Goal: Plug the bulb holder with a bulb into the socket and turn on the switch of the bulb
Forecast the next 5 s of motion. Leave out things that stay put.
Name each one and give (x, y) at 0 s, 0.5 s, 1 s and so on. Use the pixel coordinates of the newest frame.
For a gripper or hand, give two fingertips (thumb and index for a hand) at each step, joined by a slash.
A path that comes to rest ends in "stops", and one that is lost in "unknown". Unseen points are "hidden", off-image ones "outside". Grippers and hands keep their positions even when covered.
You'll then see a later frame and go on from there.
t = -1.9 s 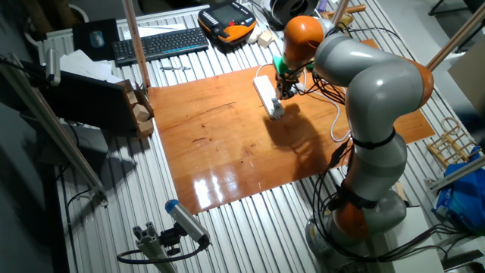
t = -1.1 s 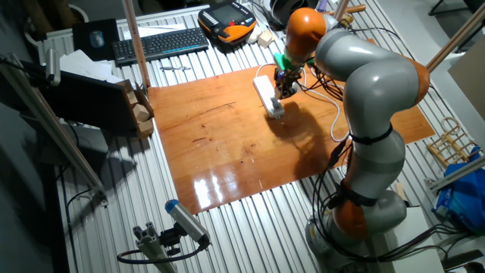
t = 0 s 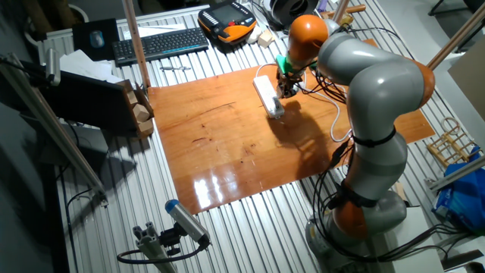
white bulb holder with bulb: (290, 91) (286, 92) (285, 89) (284, 88) (284, 87) (283, 86) (281, 84) stops
gripper: (278, 89)/(282, 97) (275, 91)/(278, 99) (273, 88)/(277, 96) (273, 87)/(276, 95) (273, 88)/(277, 95) (272, 87)/(275, 94) (270, 84)/(273, 92) stops

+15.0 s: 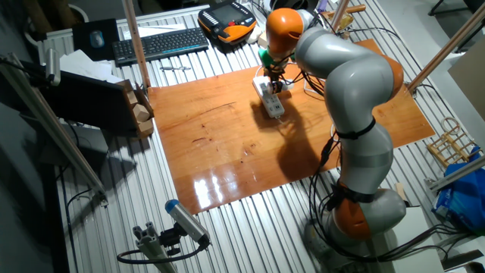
gripper: (265, 77)/(272, 93) (261, 78)/(268, 94) (262, 84)/(267, 94) (263, 89)/(265, 93) (263, 92)/(263, 92) stops

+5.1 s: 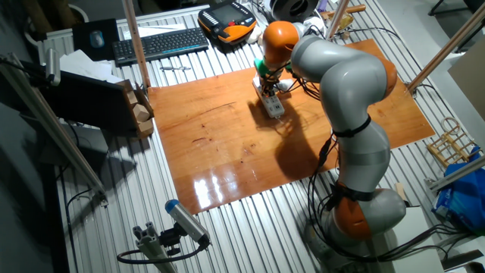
gripper: (262, 94)/(262, 94) (262, 95)/(262, 95) (262, 95)/(262, 95) (262, 95)/(262, 95) (263, 94)/(263, 94) (263, 90)/(263, 90) (265, 85)/(265, 85) stops

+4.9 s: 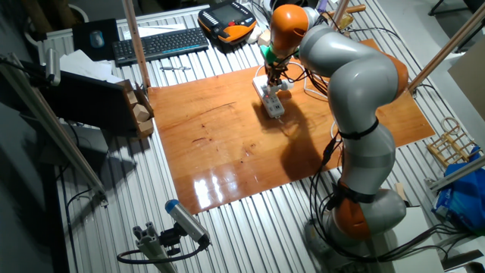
human hand: outside outside outside outside outside outside (184, 16)/(184, 25) (191, 20)/(191, 29) stops

